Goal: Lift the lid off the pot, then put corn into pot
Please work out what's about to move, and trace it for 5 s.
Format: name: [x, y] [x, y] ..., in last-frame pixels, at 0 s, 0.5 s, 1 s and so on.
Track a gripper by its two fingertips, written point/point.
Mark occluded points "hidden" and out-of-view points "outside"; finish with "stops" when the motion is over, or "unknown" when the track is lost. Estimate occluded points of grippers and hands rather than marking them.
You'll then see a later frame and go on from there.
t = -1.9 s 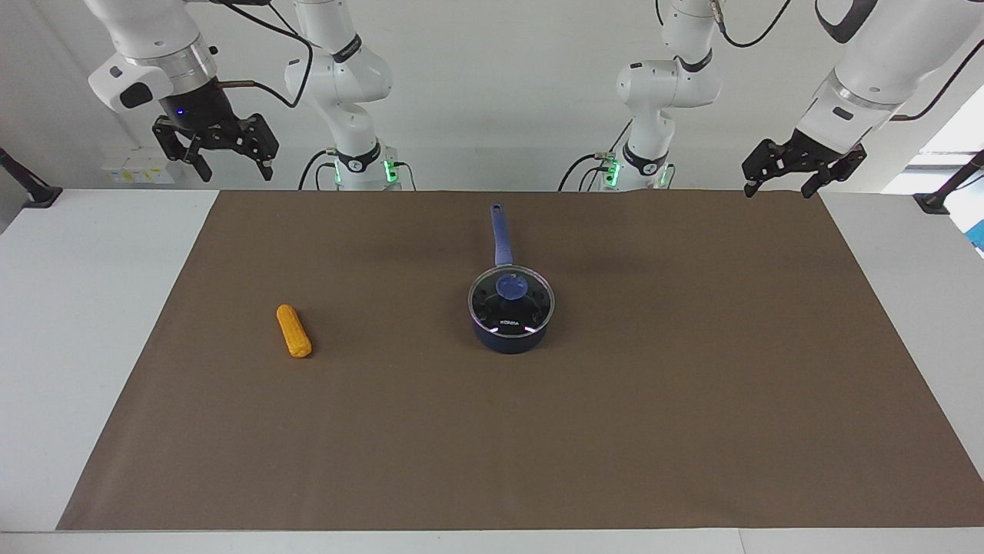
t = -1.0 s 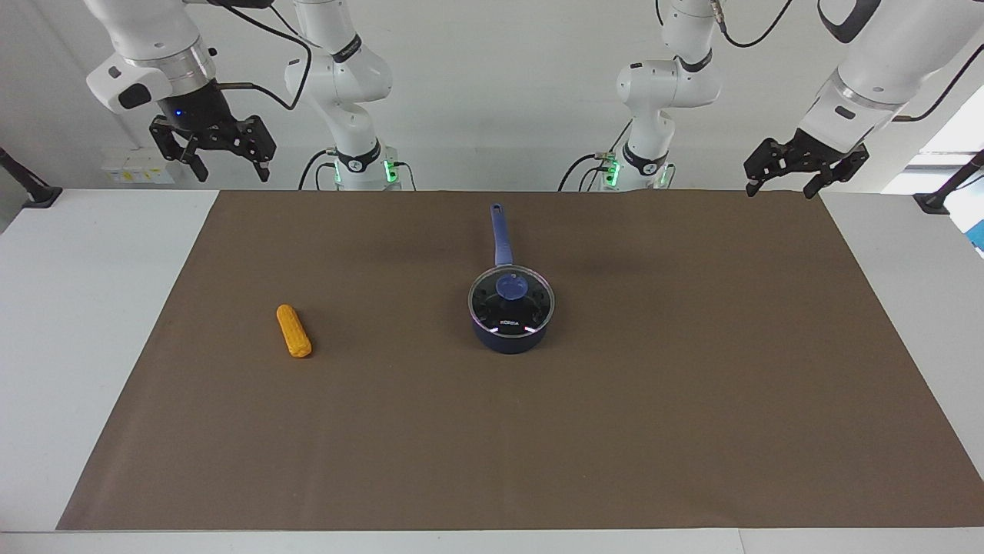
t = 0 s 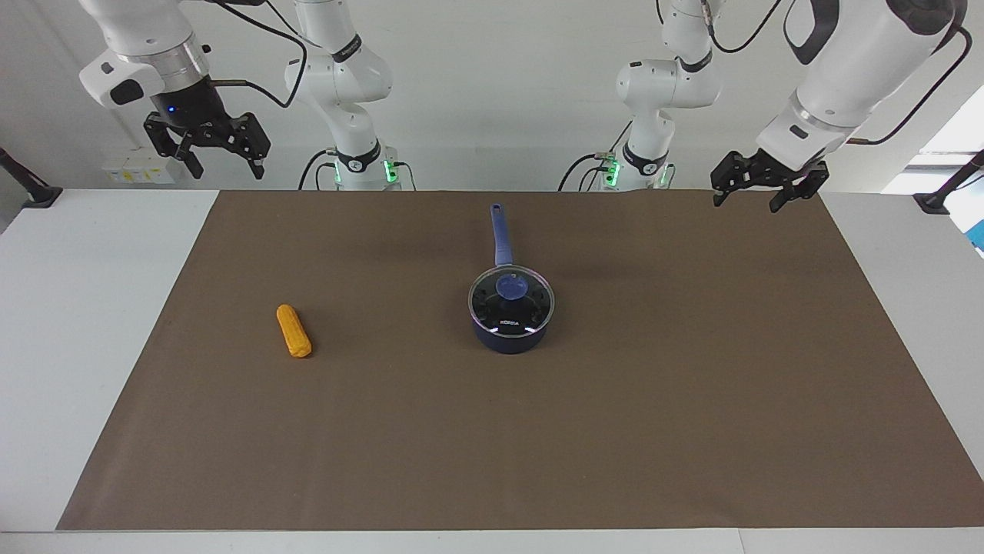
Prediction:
yellow corn cob: [294, 331] [294, 331] [294, 331] [294, 331] [294, 331] [291, 334] [290, 337] [286, 335] [275, 315] [260, 264] [289, 242]
glass lid with blue knob: [510, 300] [510, 300] [510, 300] [510, 300] [510, 300] [510, 300] [510, 300] [510, 300] [511, 301] [522, 295] [569, 294]
robot's left gripper: [720, 202]/[773, 207] [676, 228]/[726, 234] [607, 251]/[654, 249] [540, 271]/[582, 262] [504, 284]/[545, 273] [495, 288]/[536, 277] [489, 292]/[529, 282] [489, 296]/[526, 287] [495, 298]/[523, 290] [501, 288]/[530, 280] [549, 284]/[580, 277]
robot's right gripper: [201, 175]/[258, 176] [210, 208]/[266, 203] [248, 302]/[296, 287] [264, 341]/[305, 319] [267, 348]/[307, 326] [276, 347]/[304, 331] [289, 345]/[305, 338] [280, 339]/[297, 334] [271, 320]/[289, 317] [250, 258]/[270, 254] [279, 236]/[299, 234]

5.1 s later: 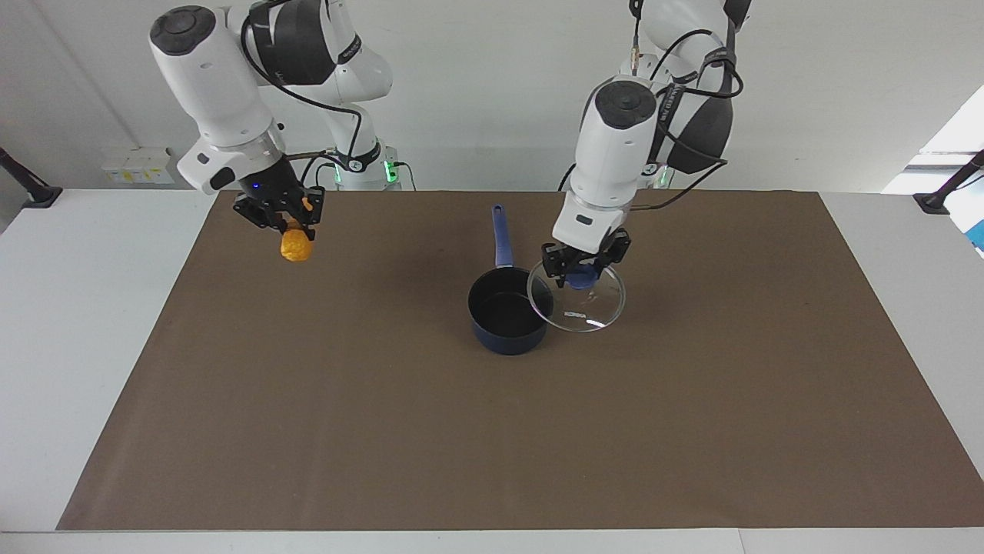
yellow corn cob: [294, 239] [386, 264] [461, 289] [504, 299] [510, 311] [508, 312] [499, 315] stops
glass lid with blue knob: [577, 294] [650, 304] [714, 308] [732, 307] [734, 311] stops
robot's left gripper: [562, 284]/[593, 278] [642, 300]/[674, 295] [713, 306]/[745, 303] [725, 299]/[755, 298] [726, 304]/[755, 305] [731, 305]/[760, 307] [732, 306]/[773, 306] [707, 306]/[751, 306] [716, 279]/[764, 280] [739, 246]/[790, 246] [751, 220]/[803, 219]
robot's right gripper: [290, 239]/[310, 237] [395, 265]/[413, 264] [460, 291]/[477, 291] [504, 299]/[521, 298] [502, 315]/[518, 313] [499, 315]/[514, 314] [491, 314]/[520, 312] [441, 308]/[488, 309] [341, 267]/[394, 269] [251, 231]/[306, 232] [210, 196]/[265, 198]

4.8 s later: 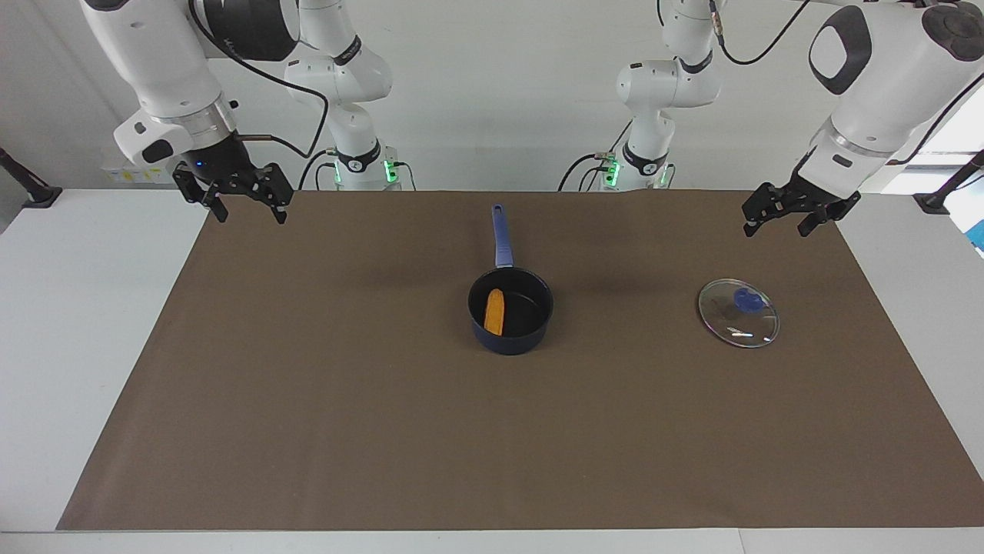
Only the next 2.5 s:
robot's left gripper: [751, 231]/[801, 231] [751, 210]/[803, 211] [750, 202]/[802, 203] [754, 192]/[807, 193] stops
robot's right gripper: [225, 217]/[279, 219] [201, 158]/[257, 159] [213, 167]/[270, 168] stops

